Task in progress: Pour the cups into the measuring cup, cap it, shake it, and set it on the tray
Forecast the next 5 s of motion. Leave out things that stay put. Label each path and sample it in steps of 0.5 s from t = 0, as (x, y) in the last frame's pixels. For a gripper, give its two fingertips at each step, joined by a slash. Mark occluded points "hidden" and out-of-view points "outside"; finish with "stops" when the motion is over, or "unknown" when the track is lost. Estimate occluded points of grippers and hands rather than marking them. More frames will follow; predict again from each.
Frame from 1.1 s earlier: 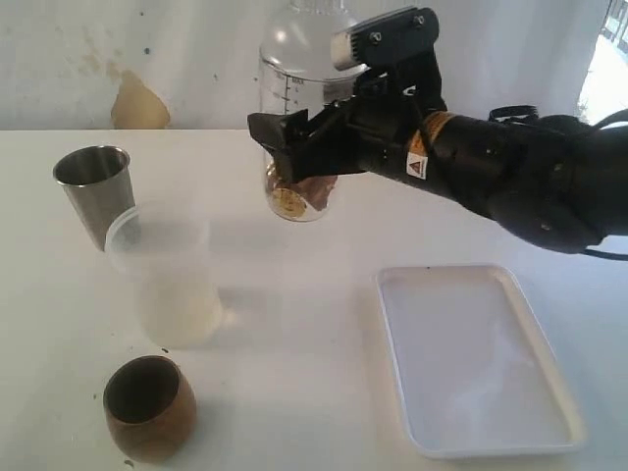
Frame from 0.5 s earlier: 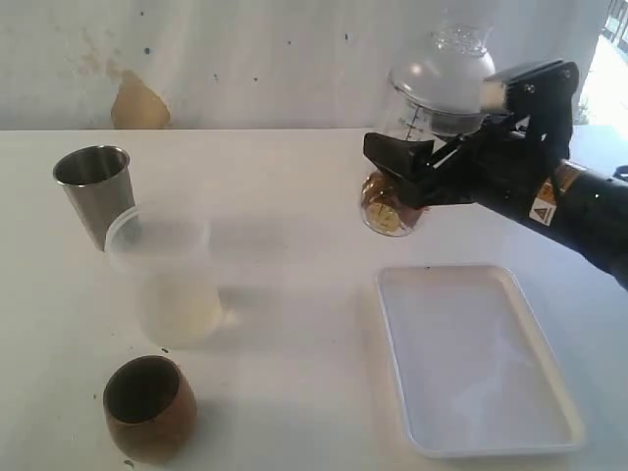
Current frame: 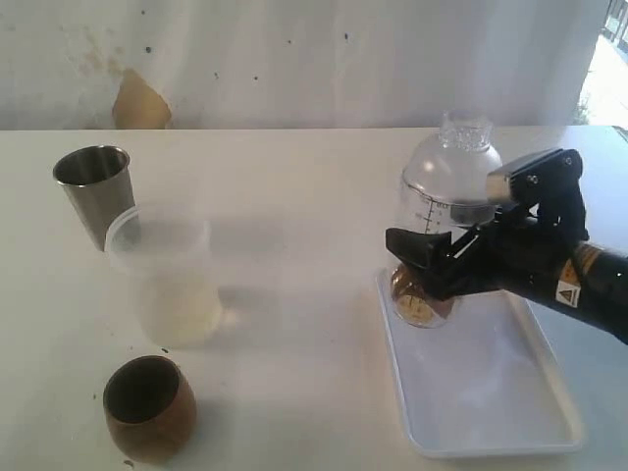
clear lidded measuring shaker cup: (444, 216) (450, 229) (457, 236) (462, 228) (451, 230) (448, 239) (448, 250) stops
robot's right gripper: (388, 237)/(445, 209) (397, 258)/(454, 228) (402, 251)/(461, 218) (410, 245)/(471, 214) (400, 229)/(461, 201) (390, 254)/(446, 222) (393, 256)/(462, 224) (400, 221)/(475, 189) (425, 131)/(516, 99) (490, 59)/(572, 44) outside

